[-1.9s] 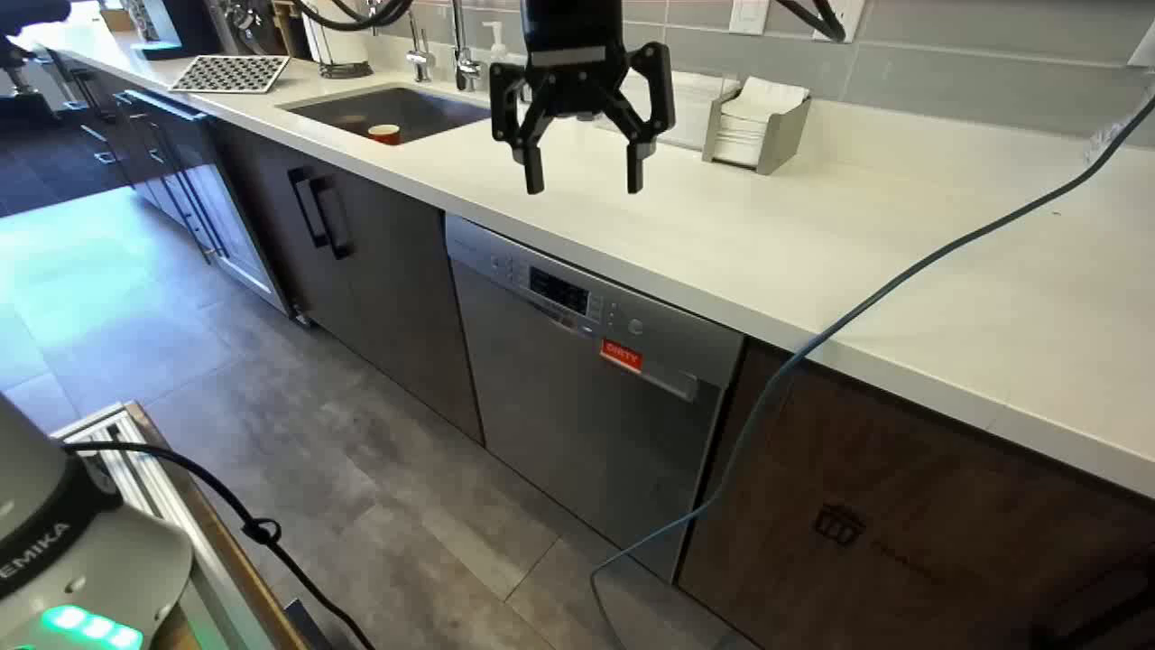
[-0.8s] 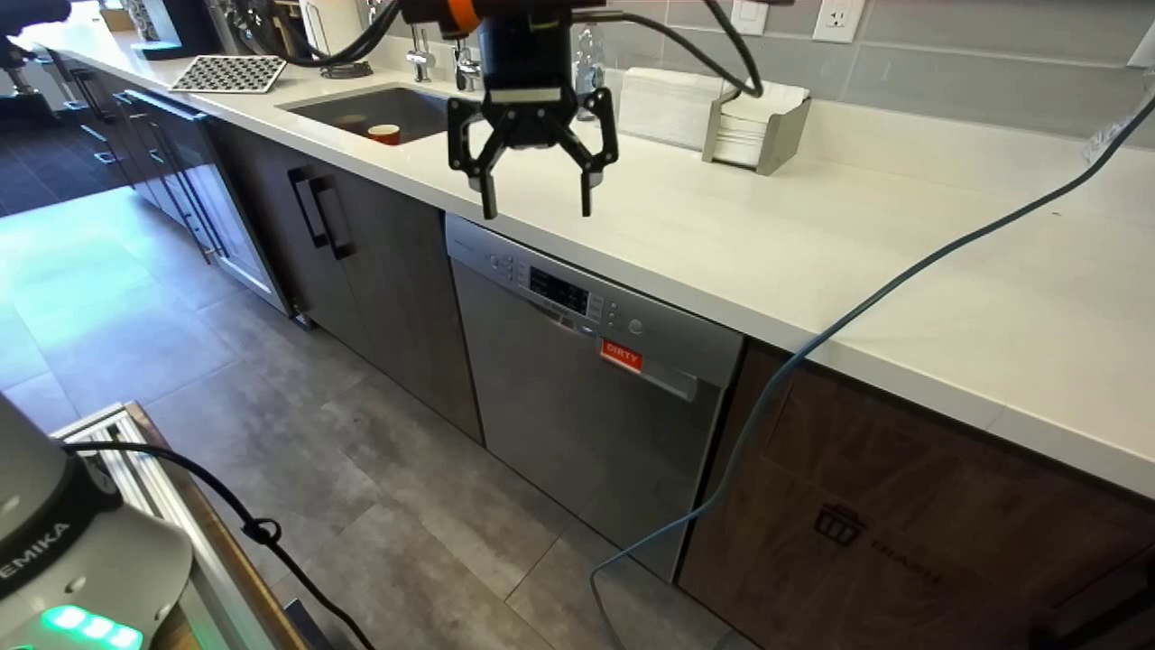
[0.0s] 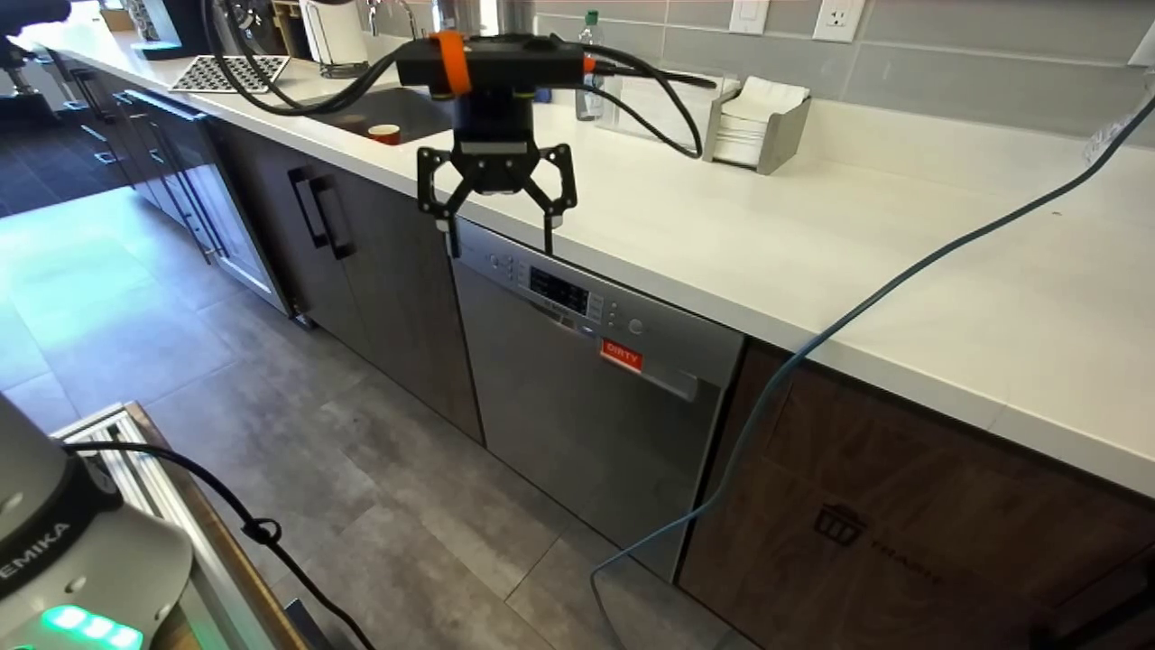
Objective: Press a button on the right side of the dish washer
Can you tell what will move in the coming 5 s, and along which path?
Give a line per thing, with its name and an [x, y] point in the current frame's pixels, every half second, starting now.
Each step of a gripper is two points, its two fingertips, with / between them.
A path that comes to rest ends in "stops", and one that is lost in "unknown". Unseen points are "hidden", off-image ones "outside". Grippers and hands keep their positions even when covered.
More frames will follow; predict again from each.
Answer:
gripper: [550, 251]/[466, 256] [547, 270]/[469, 281] [528, 287]/[459, 306] [537, 287]/[476, 318] [552, 298]/[500, 331] [560, 308]/[538, 324] [563, 313]/[563, 313] [581, 316]/[580, 316] [593, 317]/[593, 317] [601, 309]/[600, 309] [602, 309]/[601, 309]

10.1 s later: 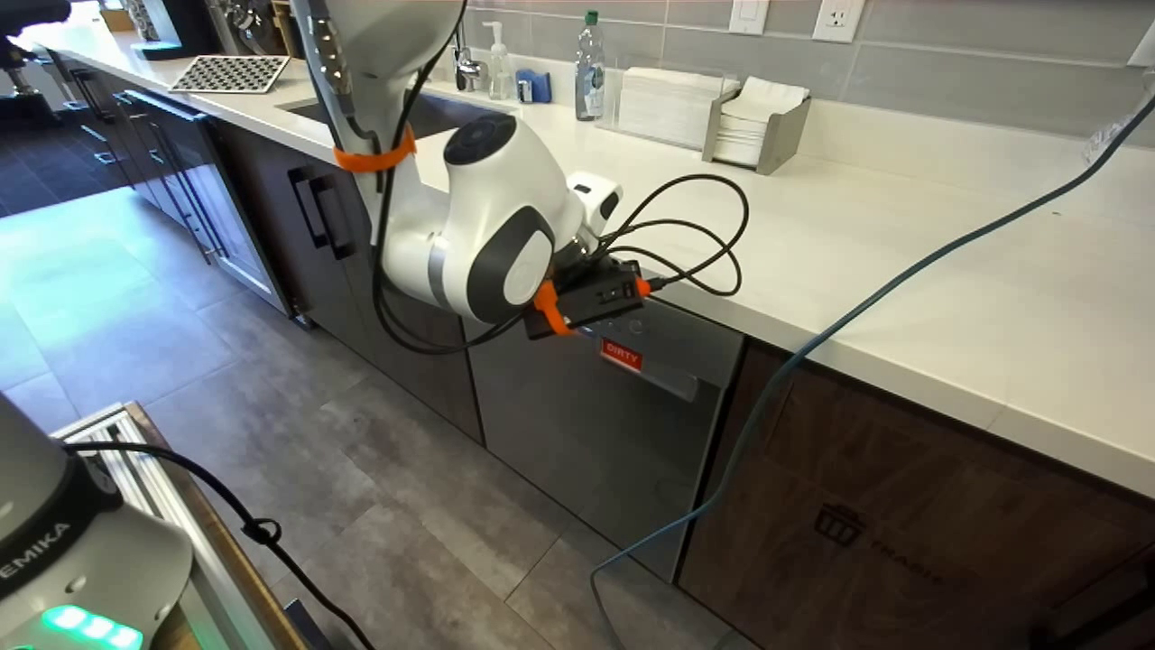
gripper: [616, 310]/[616, 310] [616, 310]/[615, 310] [616, 310]/[615, 310] [615, 310]/[615, 310] [615, 310]/[614, 310] [614, 309]/[614, 310] [614, 310]/[614, 310] [612, 309]/[612, 309] [604, 324]/[599, 326] [594, 296]/[561, 318] [579, 269]/[529, 309]

